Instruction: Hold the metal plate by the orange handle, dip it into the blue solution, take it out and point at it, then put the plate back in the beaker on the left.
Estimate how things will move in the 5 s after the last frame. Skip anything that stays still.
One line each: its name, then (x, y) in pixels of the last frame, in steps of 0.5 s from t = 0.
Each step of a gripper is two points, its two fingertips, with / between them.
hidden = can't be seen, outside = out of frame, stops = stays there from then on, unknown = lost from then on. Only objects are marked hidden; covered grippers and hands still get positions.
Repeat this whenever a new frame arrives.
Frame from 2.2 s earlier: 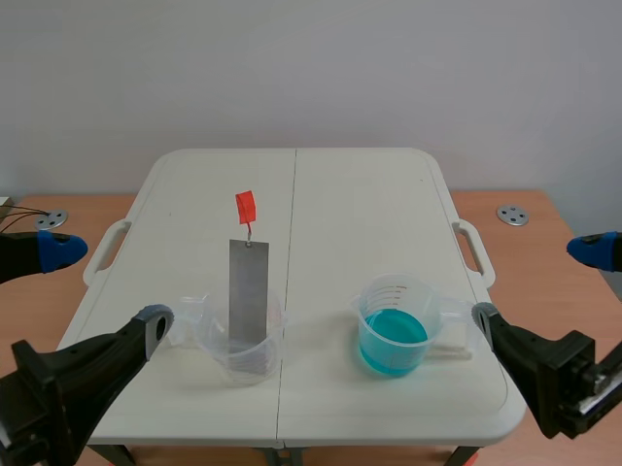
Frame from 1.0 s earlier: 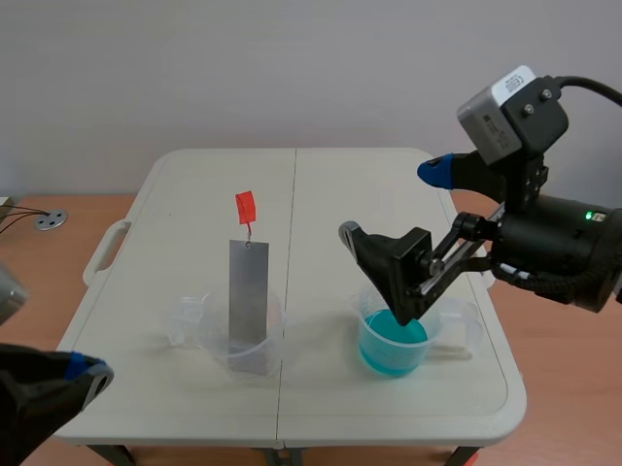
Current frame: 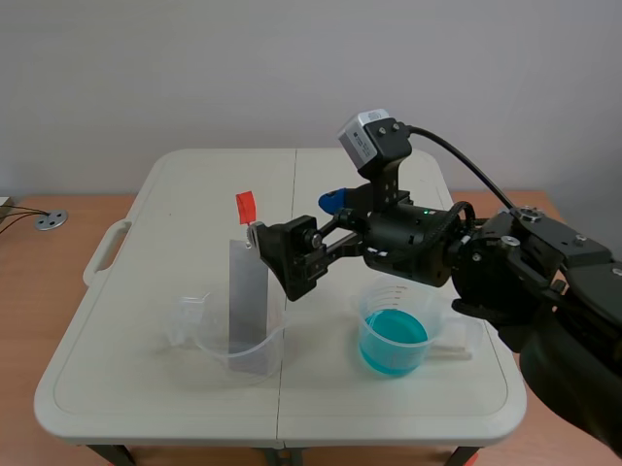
metal plate with orange handle: (248, 295) (248, 295) (248, 295) (247, 295) (244, 296) (234, 301) (219, 288) (204, 274) (193, 239) (234, 198) (287, 156)
robot's right gripper: (258, 229)/(322, 204) (217, 219)/(282, 199) (192, 214)/(256, 194) (181, 219)/(240, 207) (196, 216)/(229, 210) (207, 214)/(208, 214) (198, 211)/(199, 210) (157, 200)/(158, 199) (142, 151)/(143, 150) (162, 79)/(164, 78) (259, 28)/(260, 27)

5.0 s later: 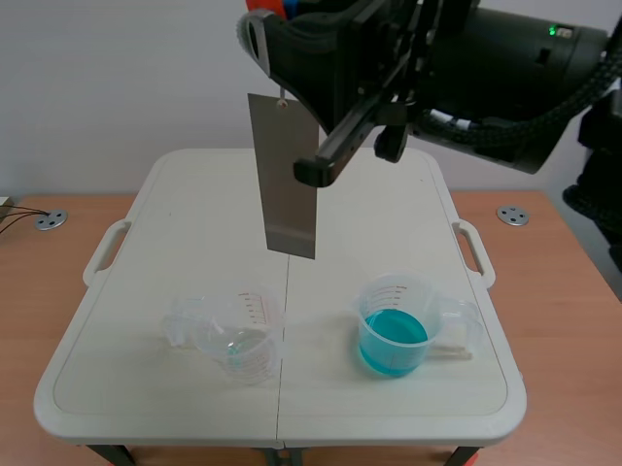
metal plate with orange handle: (287, 156) (390, 149) (407, 159) (421, 167) (419, 169) (418, 175) (418, 175) (418, 179) (420, 188) (421, 213) (405, 257)
robot's left gripper: outside outside (144, 238)/(144, 238) (247, 246)/(247, 246) (304, 246)/(304, 246) (329, 248)/(329, 248) (317, 245)/(317, 245) (80, 204)/(80, 204) outside outside outside
robot's right gripper: (259, 28)/(260, 27) (384, 27)/(386, 26) (416, 56)/(417, 55) (416, 57)/(417, 56) (416, 57)/(417, 56) (415, 64)/(416, 63) (415, 64)/(416, 63) (415, 69)/(416, 68) (414, 82)/(416, 81) (416, 102)/(417, 101) (397, 172)/(398, 172)

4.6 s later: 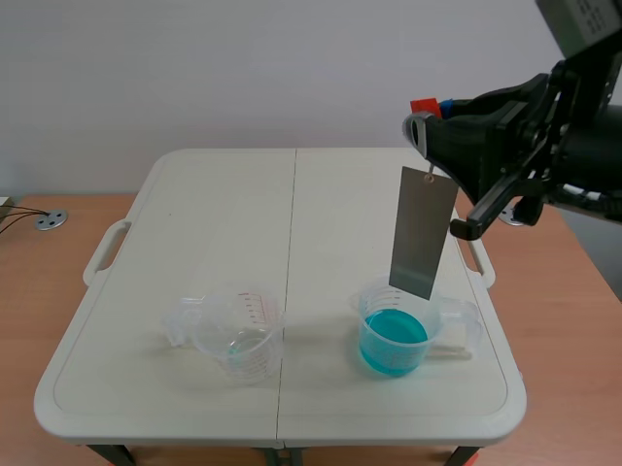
metal plate with orange handle: (421, 218) (400, 267) (403, 282) (406, 296) (408, 302) (408, 302) (408, 302) (408, 302) (408, 302) (418, 291) (415, 258)
robot's right gripper: (416, 122)/(417, 121) (395, 184)/(396, 183) (393, 223)/(394, 222) (398, 237)/(399, 236) (401, 241)/(402, 240) (401, 241)/(402, 240) (401, 240)/(402, 240) (401, 240)/(402, 240) (401, 240)/(402, 240) (407, 226)/(408, 225) (406, 163)/(407, 162)

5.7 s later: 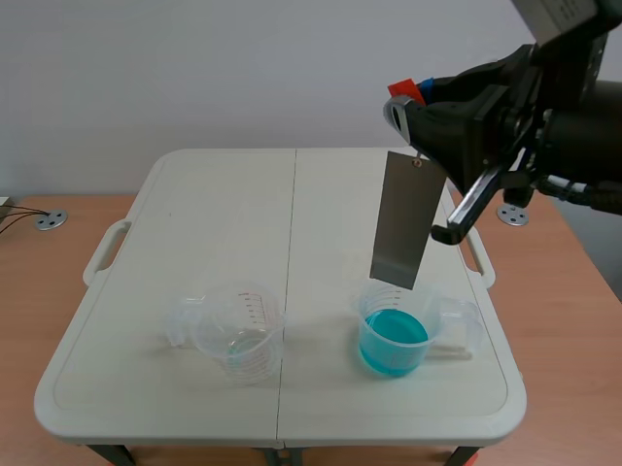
metal plate with orange handle: (405, 204) (403, 185) (403, 184) (402, 187) stops
robot's left gripper: outside outside (99, 231)/(99, 231) (208, 233)/(208, 233) (296, 292)/(296, 292) (329, 282)/(329, 282) (299, 245)/(299, 245) (295, 253)/(295, 253) (157, 172)/(157, 172) outside outside
robot's right gripper: (397, 108)/(398, 107) (386, 77)/(388, 76) (387, 80)/(388, 79) stops

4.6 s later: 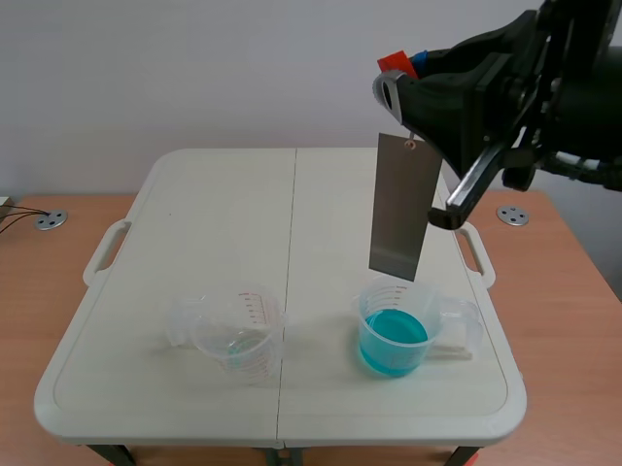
metal plate with orange handle: (401, 189) (398, 189) (328, 171) (265, 185) (223, 213) (199, 237) (196, 252) (207, 278) (218, 303) (226, 312) (233, 306)
robot's right gripper: (387, 85)/(389, 84) (377, 85)/(378, 83) (291, 56)/(292, 55) (218, 74)/(220, 73) (170, 126)/(172, 125) (135, 156)/(136, 155) (133, 160)/(134, 159) (161, 200)/(162, 199) (183, 248)/(184, 247) (178, 251)/(184, 246) (164, 264)/(197, 235)

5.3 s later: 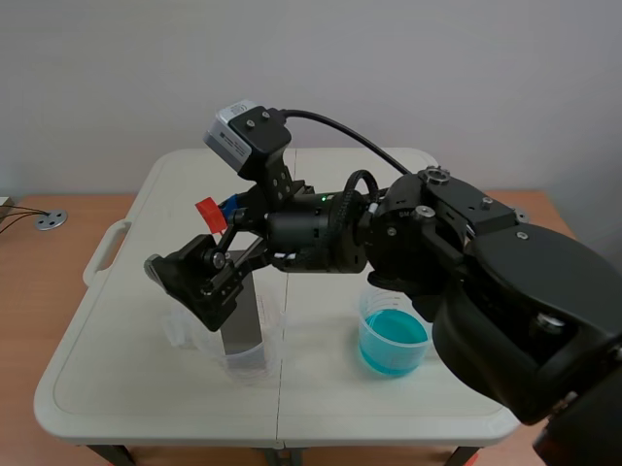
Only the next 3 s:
metal plate with orange handle: (237, 302) (247, 296) stops
robot's left gripper: outside outside outside outside/(67, 368) outside/(88, 276) (7, 236)/(100, 291) (8, 237)/(101, 292)
robot's right gripper: (155, 263)/(217, 217) (194, 254)/(261, 210) (276, 221)/(337, 181) (317, 242)/(388, 189) (388, 268)/(470, 212) (422, 309)/(513, 247) (443, 320)/(534, 255)

